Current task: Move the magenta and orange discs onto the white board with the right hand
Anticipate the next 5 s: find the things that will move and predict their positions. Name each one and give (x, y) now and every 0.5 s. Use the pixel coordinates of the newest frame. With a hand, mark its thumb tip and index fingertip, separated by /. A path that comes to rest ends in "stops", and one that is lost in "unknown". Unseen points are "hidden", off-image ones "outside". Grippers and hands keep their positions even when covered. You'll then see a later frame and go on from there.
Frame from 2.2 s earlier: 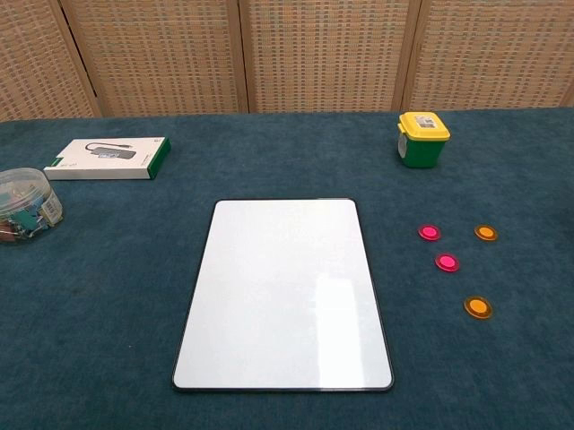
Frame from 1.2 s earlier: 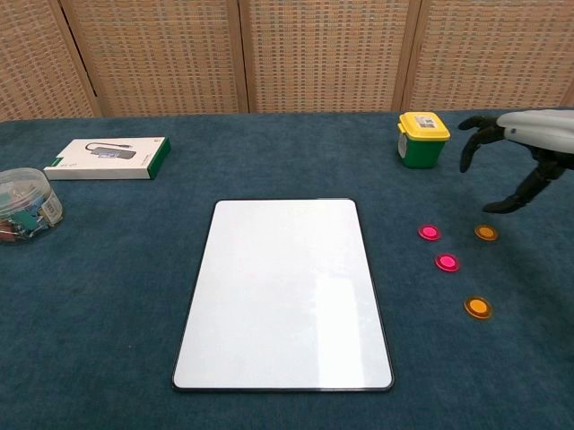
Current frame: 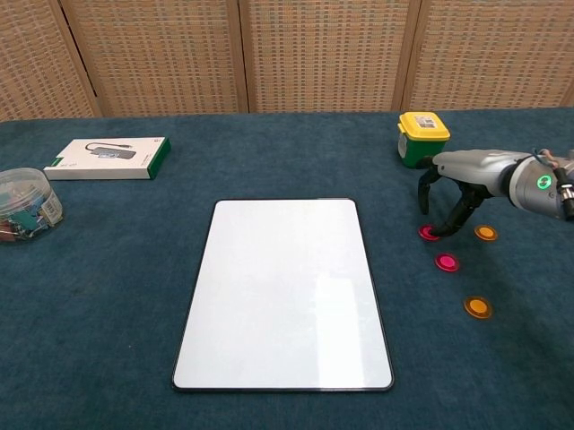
magenta disc: (430, 233) (430, 233) (428, 234) (399, 225) (329, 212) (297, 237) (296, 244) stops
right robot hand: (432, 232)/(425, 212) (431, 239)/(425, 219) (428, 243)/(424, 223) (399, 234)/(397, 215) (330, 222)/(327, 201) (347, 220)/(336, 189) (438, 222)/(424, 191) (486, 233)/(475, 210) (488, 237)/(479, 219) (487, 241)/(479, 223) (486, 242)/(478, 224)

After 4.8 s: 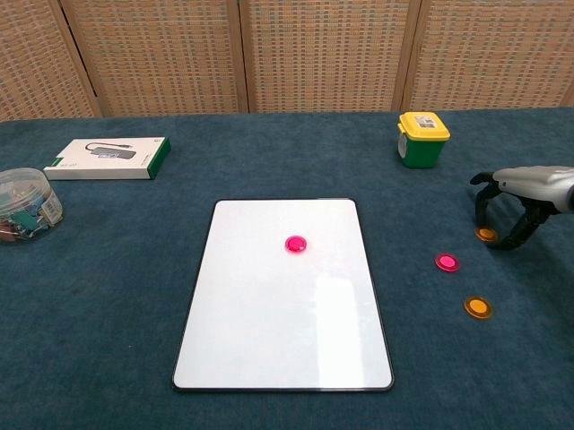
orange disc: (487, 235) (476, 229) (385, 219) (329, 245) (296, 287) (294, 297) stops
magenta disc: (448, 262) (448, 262) (448, 262) (448, 262) hidden (448, 262) (448, 262) (448, 262) (448, 262) (452, 266) (432, 258)
right robot hand: (489, 245)/(482, 226) (481, 239)/(474, 221) (390, 229)/(382, 211) (335, 255)/(326, 236) (302, 298)/(291, 277) (359, 274)/(331, 232) (423, 266)/(399, 229) (447, 264)/(432, 241) (446, 272)/(434, 251) (446, 277)/(441, 260) (425, 269)/(421, 252)

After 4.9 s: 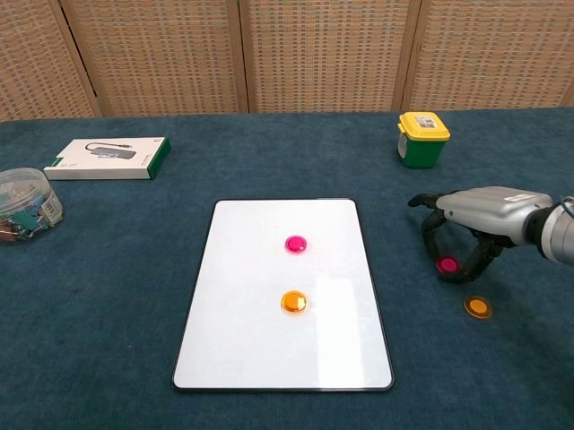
magenta disc: (448, 265) (366, 229) (336, 234) (336, 240) stops
orange disc: (478, 307) (478, 307) (478, 307) (478, 307) (478, 307) (478, 307) (478, 307) (478, 307) (478, 307) (478, 308) (459, 295)
right robot hand: (441, 276)/(438, 259) (358, 242)/(354, 226) (328, 245)/(326, 231) (330, 244)/(319, 222) (396, 241)/(377, 214) (480, 272)/(454, 240) (502, 308)/(475, 274) (492, 319)/(467, 287) (485, 321)/(464, 291) (484, 322)/(469, 296) (464, 309)/(450, 284)

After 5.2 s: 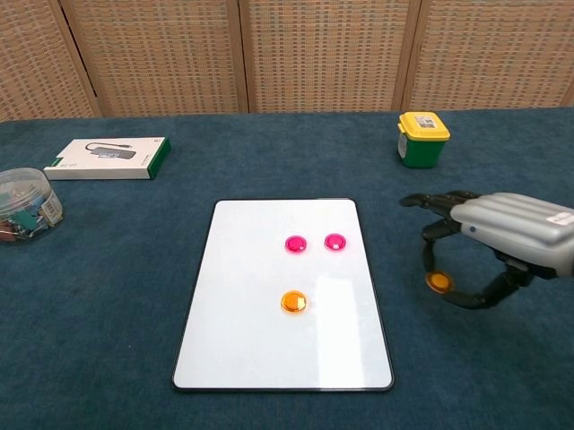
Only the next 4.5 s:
orange disc: (439, 281) (361, 278) (347, 281) (342, 288) (344, 294) stops
right robot hand: (445, 296)/(430, 271) (365, 291)/(351, 268) (352, 294)/(339, 271) (345, 302)/(334, 279) (347, 308)/(335, 285) (347, 310)/(335, 287) (347, 310)/(333, 286) (351, 301)/(326, 269) (370, 274)/(329, 219) outside

